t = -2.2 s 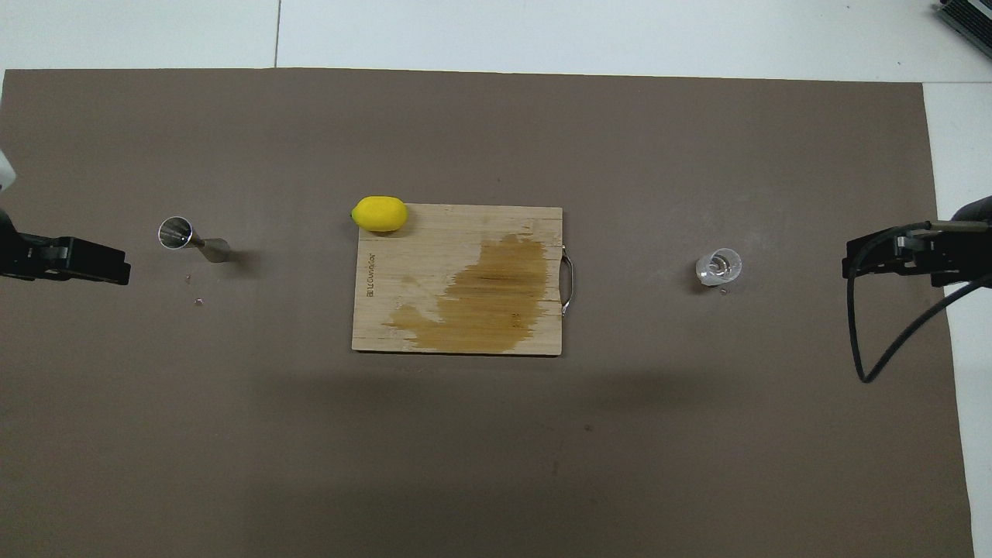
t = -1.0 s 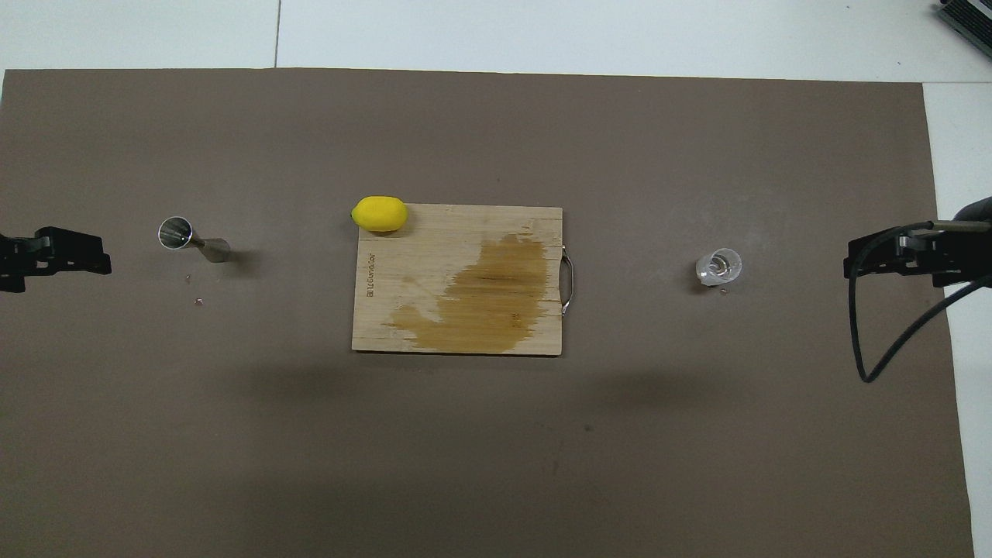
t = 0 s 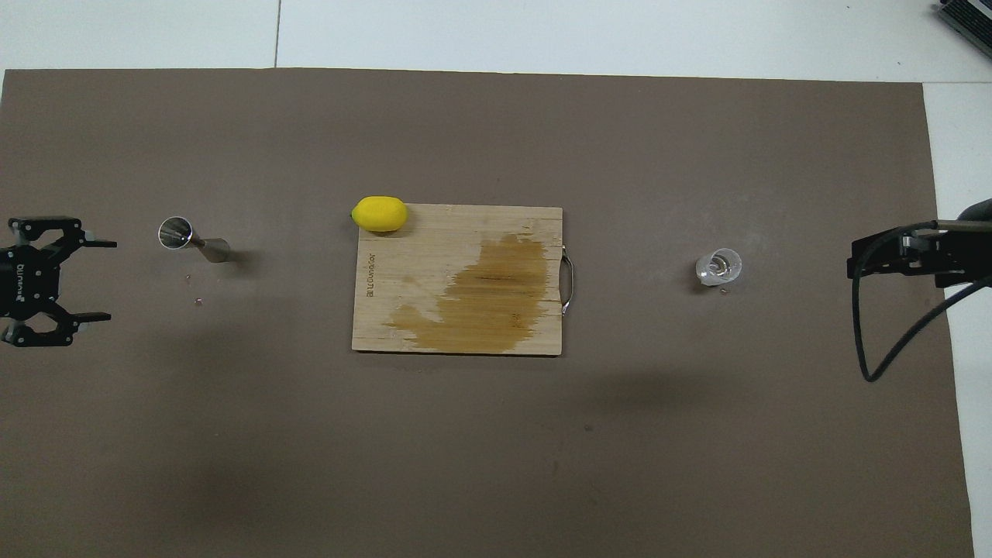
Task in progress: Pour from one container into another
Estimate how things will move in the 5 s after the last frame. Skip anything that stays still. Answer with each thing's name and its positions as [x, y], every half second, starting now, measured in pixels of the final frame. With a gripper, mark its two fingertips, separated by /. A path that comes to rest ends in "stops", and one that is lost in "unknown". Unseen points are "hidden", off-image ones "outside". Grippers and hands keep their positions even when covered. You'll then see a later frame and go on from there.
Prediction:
robot's left gripper: [108, 244]/[104, 311] [115, 248]/[143, 306] [116, 259]/[153, 304] [129, 250]/[167, 285] [133, 239]/[172, 274] [134, 235]/[173, 271] [138, 237]/[178, 272] [156, 231]/[197, 265] [166, 228]/[203, 257] [163, 229]/[198, 257] [155, 224]/[191, 251]
robot's right gripper: [938, 277]/[854, 269] [935, 282]/[852, 274] [931, 287]/[848, 278] [931, 281]/[849, 272] [935, 278]/[854, 266] [929, 275]/[855, 251] [912, 259]/[856, 210] [876, 247]/[836, 190] [851, 238]/[827, 181] [840, 225]/[830, 166] [831, 221]/[824, 161]

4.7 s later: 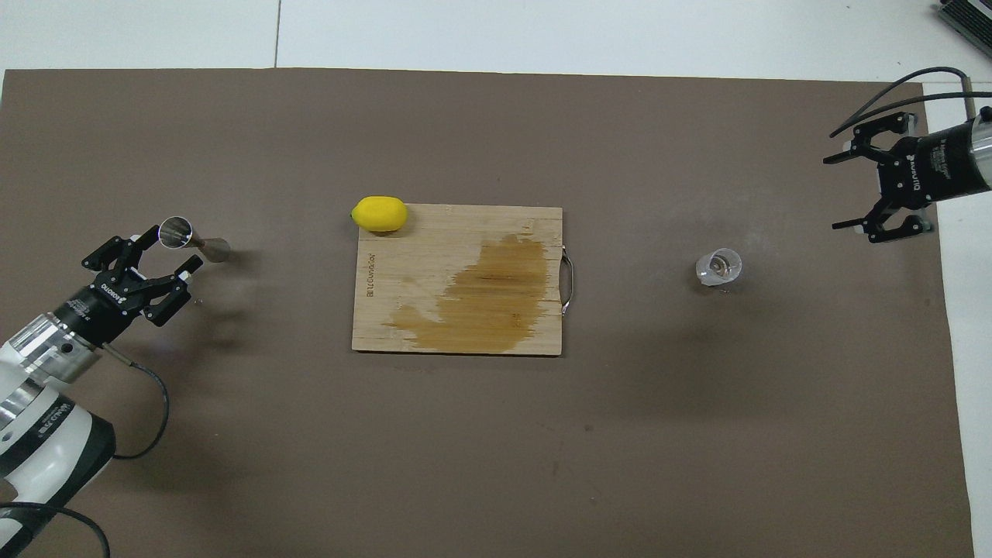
metal jigger: [194, 240] [194, 240] [194, 240] [194, 240] [194, 240] [193, 239] [191, 237] [200, 225] [250, 216] [323, 224] [390, 238]
robot's left gripper: [158, 228]/[195, 255] [153, 222]/[190, 248] [157, 218]/[194, 243] [165, 217]/[197, 239] [165, 217]/[195, 238] [165, 216]/[191, 233] [165, 216]/[190, 232] [166, 200]/[191, 218] [230, 189]/[253, 212] [301, 192]/[322, 220] [377, 203]/[397, 234]
robot's right gripper: [837, 222]/[828, 163] [821, 219]/[820, 160] [816, 239]/[815, 184] [801, 256]/[793, 199] [793, 270]/[783, 214] [790, 266]/[782, 209] [782, 275]/[772, 219] [780, 276]/[767, 221] [763, 278]/[753, 227] [757, 279]/[753, 228] [744, 288]/[735, 235]

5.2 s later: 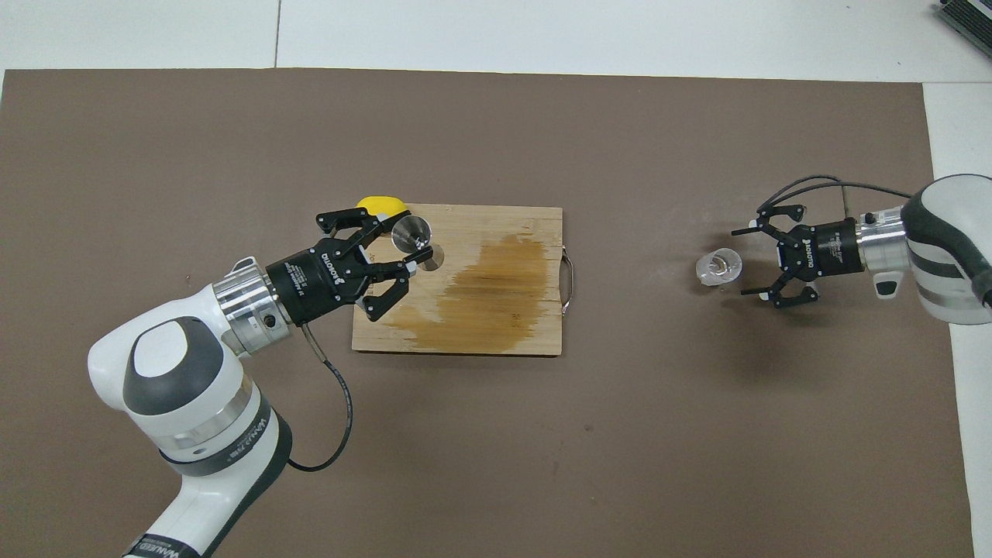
metal jigger: [419, 243] [473, 259] [497, 263] [509, 261] [511, 259] [513, 261] [515, 263] stops
small clear glass: [718, 267] [718, 267] [718, 267] [718, 267] [718, 267] [718, 267] [718, 267] [718, 267] [718, 262] [717, 252] [676, 234]
robot's left gripper: [410, 213]/[429, 244] [473, 232]/[491, 260] [492, 239]/[510, 266] [510, 231]/[528, 259] [509, 233]/[526, 260] [512, 235]/[529, 261] [510, 235]/[528, 261] [497, 228]/[529, 275] [506, 229]/[539, 278] [487, 191]/[528, 244] [425, 151]/[466, 208]
robot's right gripper: [742, 289]/[733, 235] [731, 286]/[722, 233] [731, 290]/[723, 237] [722, 299]/[715, 247] [716, 299]/[709, 248] [711, 296]/[704, 248] [708, 293]/[702, 246] [710, 293]/[704, 246] [710, 283]/[707, 255] [708, 267]/[706, 237] [673, 253]/[670, 221]

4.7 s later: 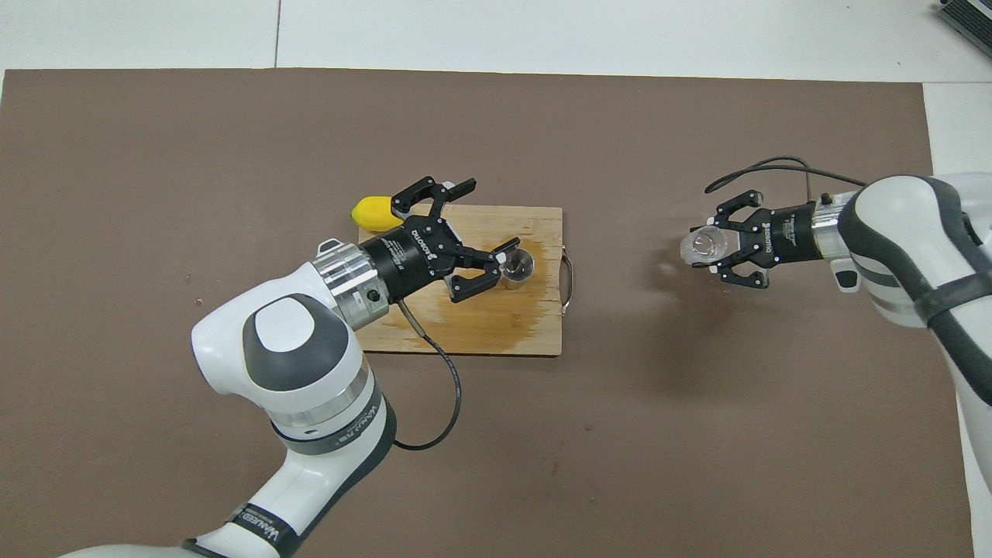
small clear glass: [704, 246] [660, 228] [608, 229] [561, 233] [538, 244] [540, 247] [539, 249] [536, 251] hidden hidden hidden
robot's left gripper: [471, 177]/[512, 232] [397, 146]/[433, 206] [287, 143]/[304, 213] [251, 143]/[253, 214] [230, 148]/[210, 214] [183, 158]/[135, 208] [158, 209]/[84, 225] [109, 269]/[21, 271] [111, 272]/[23, 275] [113, 273]/[25, 275] [117, 266]/[29, 268]
robot's right gripper: [693, 262]/[691, 232] [656, 249]/[653, 217] [609, 243]/[605, 210] [560, 254]/[555, 221] [554, 258]/[546, 225] [556, 260]/[543, 230] [562, 256]/[548, 226] [560, 258]/[543, 229] stops

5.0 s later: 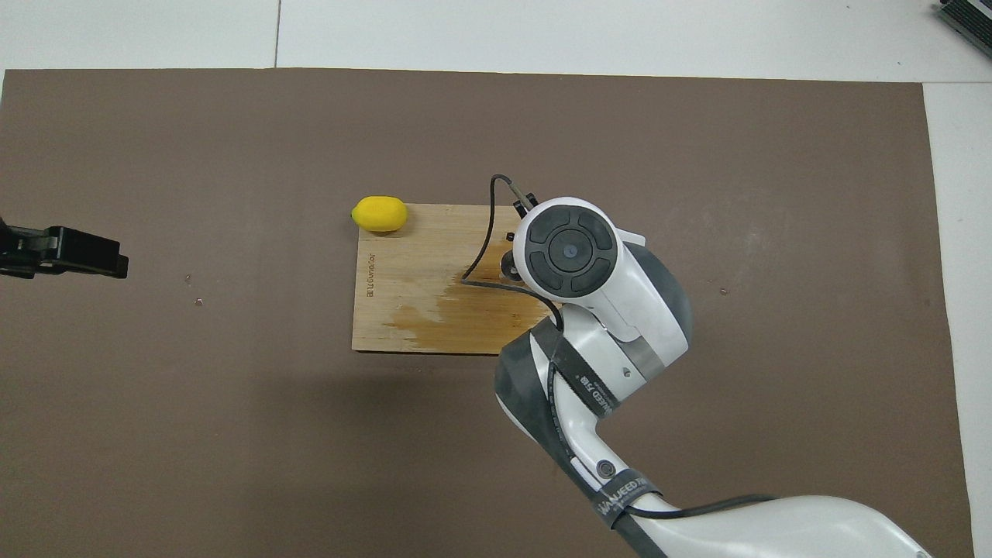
small clear glass: hidden [538, 248] [557, 235] [627, 211] [689, 233] [713, 256] [723, 273] stops
robot's right gripper: [558, 258]/[540, 229] [560, 256]/[546, 226] [569, 248]/[560, 215] [628, 231]/[624, 198] [684, 255]/[681, 225] [708, 273]/[704, 244] [717, 292]/[714, 264] [727, 302]/[724, 251] [778, 300]/[771, 246] [776, 299]/[736, 255] [791, 277]/[732, 255]

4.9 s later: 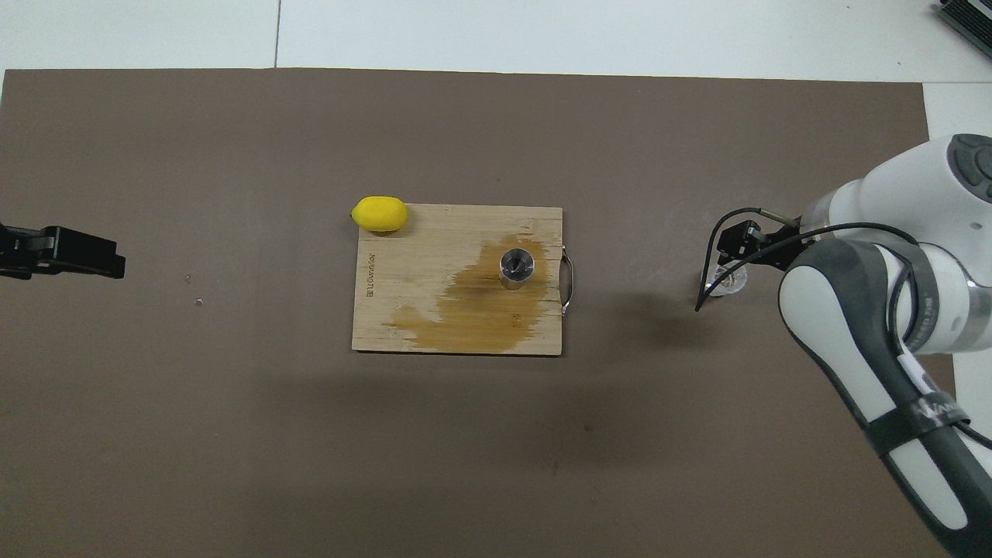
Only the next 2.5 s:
robot's right gripper: [780, 284]/[723, 259] [869, 258]/[794, 238] [965, 241]/[873, 225] [957, 257]/[866, 247] [953, 262]/[863, 250] [947, 264]/[858, 253]

